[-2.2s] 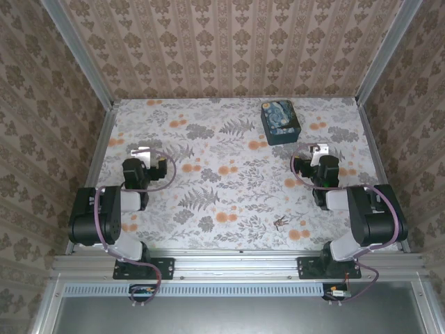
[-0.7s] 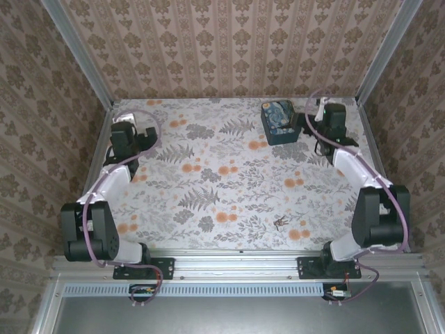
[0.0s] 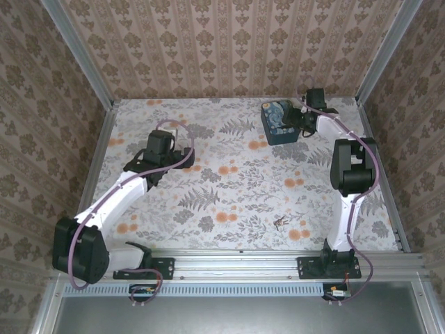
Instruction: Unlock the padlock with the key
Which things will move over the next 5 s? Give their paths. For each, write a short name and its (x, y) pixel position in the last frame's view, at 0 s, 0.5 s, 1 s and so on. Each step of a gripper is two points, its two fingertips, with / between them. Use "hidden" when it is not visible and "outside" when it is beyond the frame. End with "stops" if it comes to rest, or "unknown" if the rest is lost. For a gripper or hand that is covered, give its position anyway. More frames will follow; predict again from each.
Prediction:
blue box with painted lid: (280, 122) (270, 122) (239, 136) (215, 150) (201, 160) (198, 164) stops
robot's left gripper: (163, 152)/(188, 152) (160, 151)/(186, 153) (158, 150)/(184, 151) (160, 154)/(185, 154) (171, 163)/(194, 158) (172, 151)/(197, 150) (205, 165)/(229, 171) (202, 165)/(226, 173) (197, 170)/(222, 177) (195, 169)/(220, 176) (191, 163)/(214, 164)
robot's right gripper: (286, 119)/(302, 125) (276, 124)/(286, 127) (256, 132)/(262, 133) (223, 157)/(228, 159) (208, 165)/(213, 169) (235, 166)/(247, 170) (284, 215)/(295, 221) (278, 222)/(287, 230) (279, 221)/(285, 227) (280, 218)/(282, 220) (265, 187)/(265, 187)

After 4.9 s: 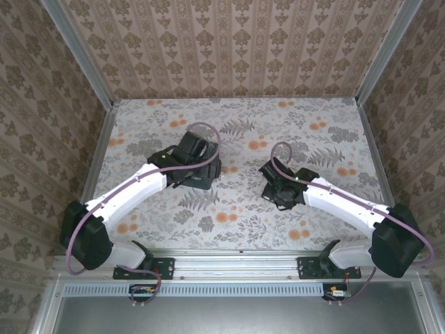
robot's left gripper: (190, 164)/(215, 167) (207, 156)/(220, 154) (219, 162)/(225, 161) (223, 164)/(226, 163) (224, 164)/(225, 164) (222, 166)/(225, 165) (218, 166)/(220, 165) (219, 166)/(220, 166) (220, 168)/(220, 168) (221, 168)/(221, 168) (221, 162)/(221, 162)
robot's right gripper: (273, 197)/(273, 197) (238, 178)/(239, 177) (233, 172)/(234, 172) (231, 167)/(232, 167) (230, 164)/(230, 164) (228, 165)/(228, 164) (226, 166)/(226, 166) (225, 169)/(225, 169) (226, 168)/(226, 168) (232, 162)/(237, 161) (225, 157)/(229, 157)

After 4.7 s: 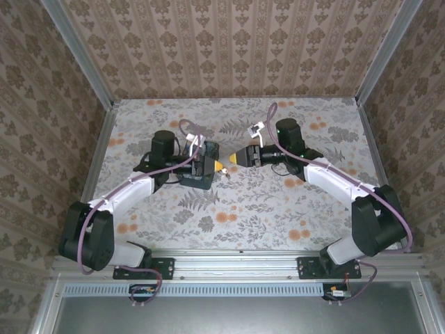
small keys on a ring: (225, 173) (223, 167) (222, 163) (222, 164) stops
robot's left gripper: (222, 167)/(222, 167) (220, 158)/(220, 158) stops
robot's right gripper: (230, 159)/(235, 158) (223, 158)/(226, 158) (222, 158)/(225, 158) (222, 160)/(223, 160) (222, 162)/(223, 162) (222, 161)/(222, 161) (222, 160)/(224, 160) (223, 158)/(224, 158) (222, 160)/(223, 160) (221, 163)/(222, 162) (220, 164)/(221, 164)

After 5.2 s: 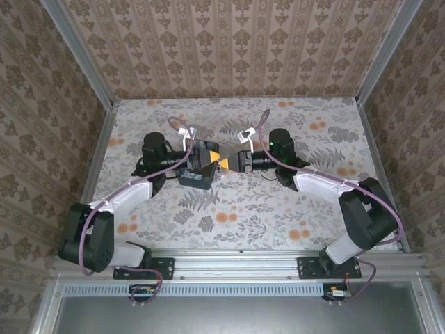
blue box with painted lid: (198, 164) (198, 164) (198, 164) (198, 164) (198, 164) (198, 164) (198, 162) (202, 156) (209, 148) (216, 144) (222, 143)
small metal padlock: (220, 168) (220, 168) (222, 169) hidden hidden hidden hidden (222, 165) (224, 159) (227, 153) (229, 150)
small keys on a ring: (220, 167) (220, 166) (232, 166) (277, 158) hidden hidden (287, 162) (274, 169) (260, 176) (249, 176) (242, 171)
robot's left gripper: (219, 157)/(219, 157) (218, 156)/(218, 156) (205, 156)/(211, 152) (221, 188)/(236, 182) (224, 178)/(232, 167) (216, 172)/(222, 161) (215, 172)/(219, 166) (216, 170)/(219, 166) (224, 158)/(227, 154) (226, 154)/(227, 153) (232, 149)/(232, 148)
robot's right gripper: (220, 164)/(220, 164) (220, 164)/(220, 164) (234, 162)/(234, 162) (280, 154)/(280, 154) (298, 151)/(298, 151) (293, 153)/(293, 153) (290, 154)/(290, 154) (284, 160)/(284, 160) (257, 177)/(257, 177) (246, 169)/(246, 169) (239, 156)/(239, 156)

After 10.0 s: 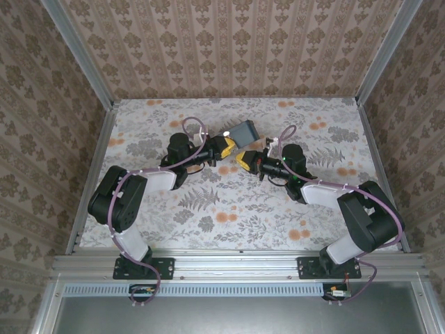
blue box with painted lid: (234, 140) (236, 141) (238, 140) (239, 139) (238, 139) (234, 144) (232, 146) (231, 147) (230, 148) (227, 147) (225, 145)
small metal padlock: (234, 145) (236, 145) (237, 146) (239, 146) (238, 146) (234, 149) (232, 151) (232, 152) (231, 152) (229, 151) (227, 150)
robot's left gripper: (234, 145)/(234, 144) (235, 147)/(235, 146) (237, 148)/(237, 148) (238, 148)/(238, 147) (238, 148)/(238, 147) (232, 149)/(232, 149) (231, 152)/(231, 151) (230, 153)/(230, 152) (230, 153)/(230, 152) (229, 152)/(229, 151) (224, 150)/(224, 149)
robot's right gripper: (237, 157)/(237, 157) (237, 157)/(237, 157) (240, 157)/(240, 157) (239, 154)/(239, 155) (238, 151)/(240, 154) (245, 152)/(248, 156) (241, 161)/(248, 159) (233, 165)/(240, 162) (232, 163)/(235, 162) (231, 160)/(232, 160) (227, 158)/(227, 158)

